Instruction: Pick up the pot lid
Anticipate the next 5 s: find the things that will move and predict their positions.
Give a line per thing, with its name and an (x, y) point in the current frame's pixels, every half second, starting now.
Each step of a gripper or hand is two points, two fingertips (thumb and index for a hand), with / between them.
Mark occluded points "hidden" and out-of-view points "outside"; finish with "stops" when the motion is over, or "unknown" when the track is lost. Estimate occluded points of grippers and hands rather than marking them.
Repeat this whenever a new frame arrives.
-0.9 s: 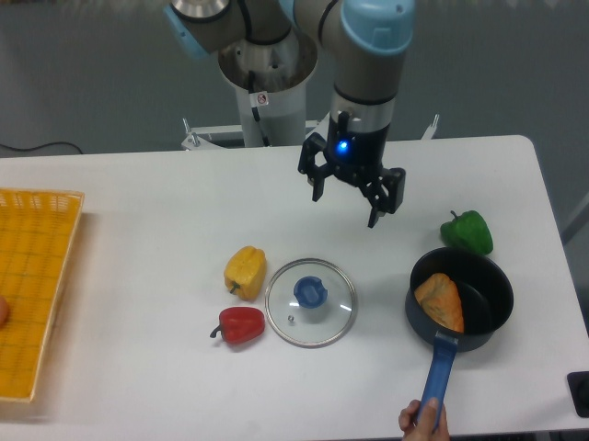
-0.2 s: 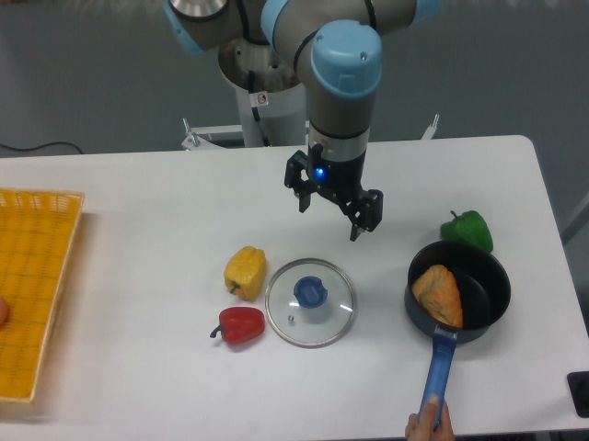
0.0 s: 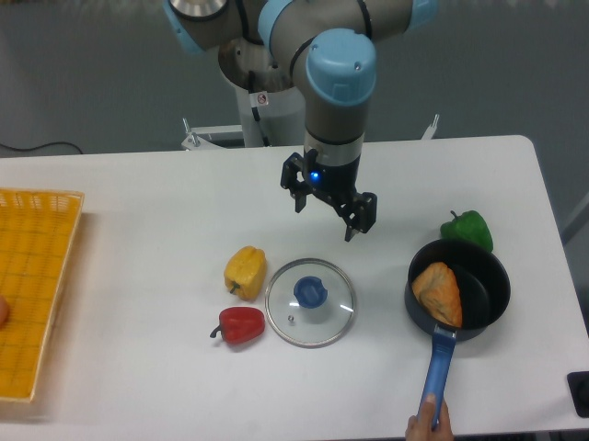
dark saucepan with blue handle: (456, 300) (449, 292) (438, 286) stops
piece of bread: (439, 293) (431, 289) (421, 285) stops
human hand: (430, 396)/(444, 401) (443, 400)/(457, 389) (483, 409)/(464, 392) (480, 425)/(452, 413) outside outside outside outside outside outside outside
gripper: (349, 237)/(302, 211) (333, 240)/(287, 216) (318, 261)/(272, 244) (339, 265)/(290, 254) (344, 280)/(301, 254) (332, 292)/(299, 257) (328, 316)/(298, 279) (324, 309)/(294, 273) stops

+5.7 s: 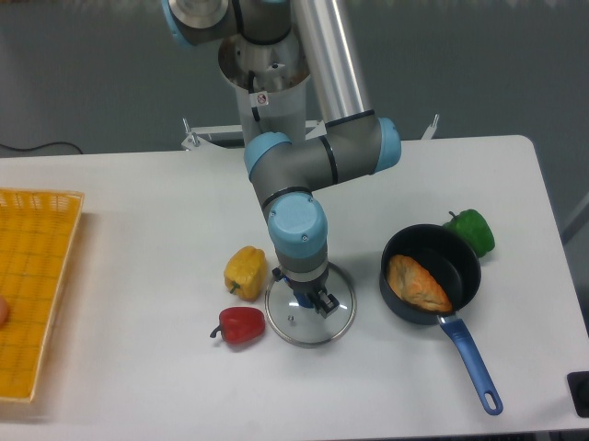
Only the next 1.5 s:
glass pot lid with blue knob: (310, 302) (311, 303) (312, 295) (309, 277)
gripper: (320, 308)/(300, 284) (320, 308)/(302, 286) (322, 301)/(303, 279) (320, 279)/(300, 258)

